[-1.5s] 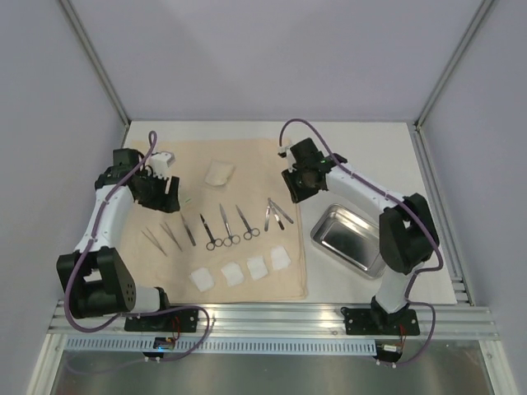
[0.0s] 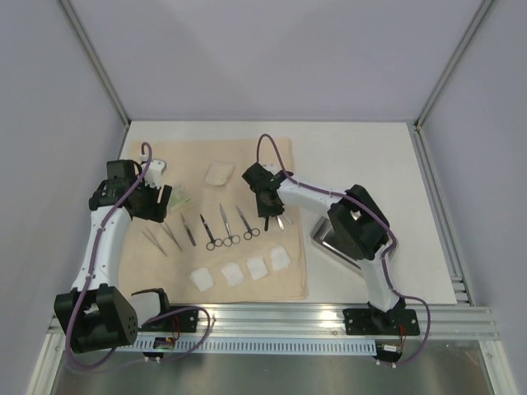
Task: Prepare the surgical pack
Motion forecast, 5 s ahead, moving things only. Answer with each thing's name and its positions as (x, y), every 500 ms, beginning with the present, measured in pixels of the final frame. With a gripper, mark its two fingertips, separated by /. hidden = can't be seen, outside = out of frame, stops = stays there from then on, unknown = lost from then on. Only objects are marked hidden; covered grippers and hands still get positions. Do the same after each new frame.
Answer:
short steel scalpel handle: (267, 218) (277, 215) (287, 213) (301, 218) (318, 230) (336, 242) (340, 245) stops
robot's left gripper: (144, 209)/(166, 215) (145, 209)/(166, 215) (146, 209)/(167, 215) (151, 212)/(171, 217) (155, 210)/(174, 216) (154, 210)/(174, 216) (151, 209)/(171, 215) (138, 185)/(166, 192) (130, 197)/(158, 203) (126, 201)/(155, 207) (125, 201)/(155, 207)
robot's right gripper: (266, 215)/(273, 214) (268, 215)/(269, 215) (263, 207)/(264, 207) (334, 229)/(335, 228) (348, 249)/(348, 248) (341, 243)/(342, 242) (335, 212)/(344, 203) (291, 172)/(299, 164) (279, 205)/(284, 202) (282, 214)/(287, 212) (284, 214)/(287, 212)

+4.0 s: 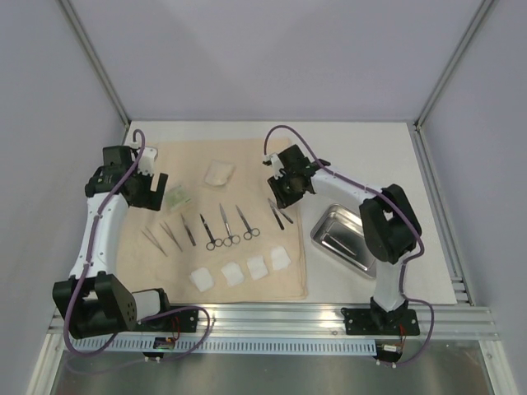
slim steel scalpel handle: (281, 211) (281, 211) (281, 211) (282, 208) (295, 201) (336, 230) (343, 247) stops
robot's left gripper: (129, 198)/(158, 204) (126, 201)/(155, 207) (125, 201)/(154, 207) (125, 201)/(154, 207) (124, 201)/(153, 207) (126, 195)/(155, 201) (128, 193)/(157, 199) (126, 193)/(155, 200) (120, 195)/(149, 202) (118, 204)/(147, 209) (118, 206)/(148, 211)
robot's right gripper: (279, 206)/(284, 203) (282, 215)/(287, 212) (284, 214)/(287, 212) (285, 213)/(286, 212) (292, 203)/(293, 202) (342, 240)/(343, 239) (346, 250)/(347, 249) (342, 244)/(349, 234) (293, 180)/(301, 176) (275, 214)/(284, 209) (274, 217)/(279, 213)

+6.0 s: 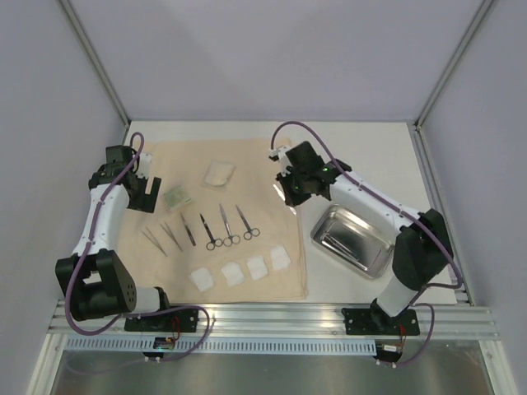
shiny steel scalpel handle: (284, 198) (344, 246) (339, 245) stops
robot's left gripper: (118, 205)/(148, 210) (121, 203)/(150, 209) (121, 203)/(150, 209) (121, 206)/(150, 211) (130, 204)/(157, 208) (139, 233)/(164, 238) (145, 234)/(162, 236) (144, 237)/(164, 240) (144, 243)/(164, 246) (153, 245)/(162, 246) (154, 245)/(154, 245)
robot's right gripper: (288, 201)/(289, 201) (341, 245)/(341, 244) (342, 247)/(347, 241) (320, 187)/(333, 178) (296, 179)/(313, 174) (289, 198)/(306, 195) (292, 204)/(309, 201) (296, 206)/(313, 203) (298, 207)/(314, 204) stops

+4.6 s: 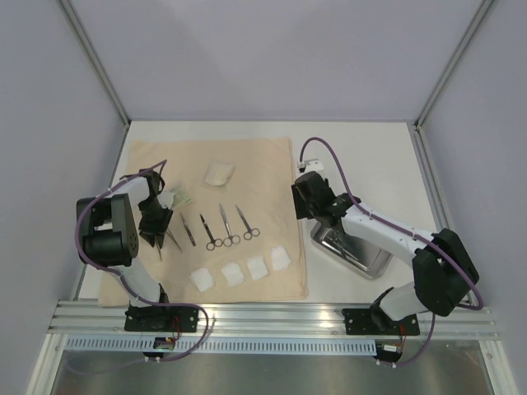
steel tweezers: (157, 244) (152, 242) (151, 213) (166, 172) (187, 173) (192, 179) (194, 182) (215, 189) (323, 220) (347, 236) (349, 237)
robot's left gripper: (154, 245)/(162, 246) (154, 244)/(154, 244) (145, 239)/(145, 239) (172, 172)/(172, 172) (191, 181)/(191, 181) (195, 185)/(195, 185) (196, 187)/(196, 187) (186, 183)/(201, 196) (152, 194)/(178, 200) (148, 195)/(175, 200) (147, 195)/(174, 200)
robot's right gripper: (301, 208)/(317, 205) (301, 207)/(318, 203) (292, 203)/(308, 197) (241, 185)/(255, 170) (197, 176)/(202, 162) (188, 179)/(190, 174) (189, 177)/(190, 176) (205, 179)/(205, 179) (327, 217)/(327, 217) (351, 229)/(351, 229) (347, 233)/(347, 233)

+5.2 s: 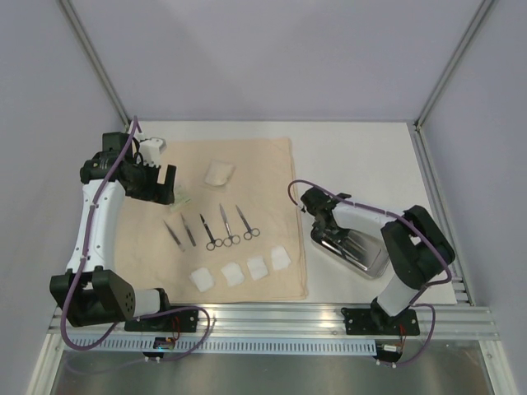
steel tweezers: (174, 235) (174, 235) (174, 235) (174, 235) (174, 235) (171, 237) (164, 240) (157, 227) (171, 201) (187, 193) (190, 190)
robot's left gripper: (147, 195)/(174, 200) (145, 195)/(173, 201) (146, 215)/(173, 220) (152, 231)/(176, 238) (157, 228)/(177, 233) (165, 229)/(174, 231) (168, 231)/(168, 231) (163, 219)/(163, 219) (177, 179)/(177, 179) (194, 180)/(194, 180) (196, 178)/(196, 178)
robot's right gripper: (346, 235)/(346, 234) (345, 236)/(347, 233) (343, 230)/(348, 225) (343, 219)/(348, 213) (342, 220)/(348, 215) (342, 222)/(347, 217) (342, 224)/(347, 219) (321, 209)/(328, 203) (216, 194)/(230, 174) (190, 198)/(192, 180) (187, 196)/(187, 192)

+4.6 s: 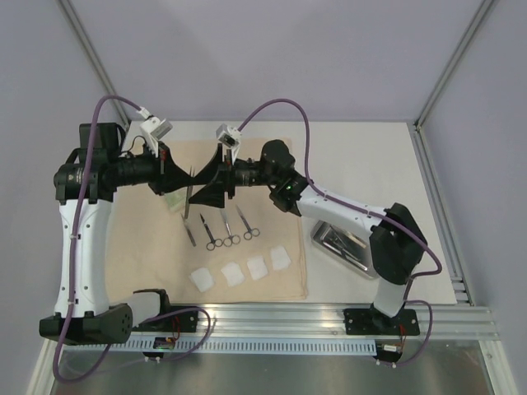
steel tweezers: (189, 193) (190, 190) (191, 189) (198, 193) (299, 205) (344, 229) (348, 243) stops
robot's left gripper: (195, 180)/(195, 180) (196, 178)/(196, 178) (194, 176)/(199, 181) (181, 167)/(196, 179) (147, 167)/(173, 175) (144, 179)/(170, 185) (144, 178)/(170, 185) (145, 179)/(171, 185) (145, 180)/(171, 187) (144, 180)/(170, 187) (151, 201)/(174, 207)
robot's right gripper: (189, 198)/(190, 182) (187, 196)/(187, 193) (187, 195)/(187, 195) (194, 197)/(194, 197) (274, 189)/(274, 189) (352, 234)/(352, 234) (352, 239)/(352, 239) (351, 243)/(351, 243) (351, 243)/(351, 242) (349, 241)/(352, 238) (341, 217)/(346, 213)

